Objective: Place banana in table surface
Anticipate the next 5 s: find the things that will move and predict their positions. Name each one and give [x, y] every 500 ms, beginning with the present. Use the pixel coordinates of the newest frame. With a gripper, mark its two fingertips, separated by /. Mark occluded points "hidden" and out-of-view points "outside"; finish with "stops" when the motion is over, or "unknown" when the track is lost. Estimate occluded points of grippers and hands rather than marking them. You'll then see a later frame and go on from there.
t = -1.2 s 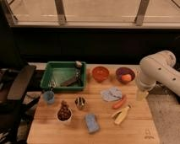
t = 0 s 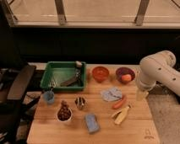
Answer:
partly peeled yellow banana: [121, 115] [121, 115] [121, 115] [121, 115] [121, 115] [121, 115] [122, 115] [122, 116] [123, 111] [126, 101] [128, 97]
robot's right gripper: [138, 101]/[134, 84] [138, 101]/[134, 84] [140, 104]/[131, 88] [138, 109]/[124, 96] [134, 115]/[122, 102] [132, 117]/[120, 105] [131, 118]/[121, 107] [127, 113]/[125, 111] [128, 109]/[127, 108] [133, 96]/[132, 95] [136, 90]/[135, 89]

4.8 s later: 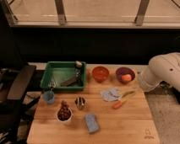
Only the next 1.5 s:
partly peeled yellow banana: [127, 96] [129, 97] [134, 99] [134, 100]
robot's right gripper: [135, 91]/[134, 90] [136, 93]/[136, 91] [141, 99]/[138, 92] [143, 105]/[137, 91]

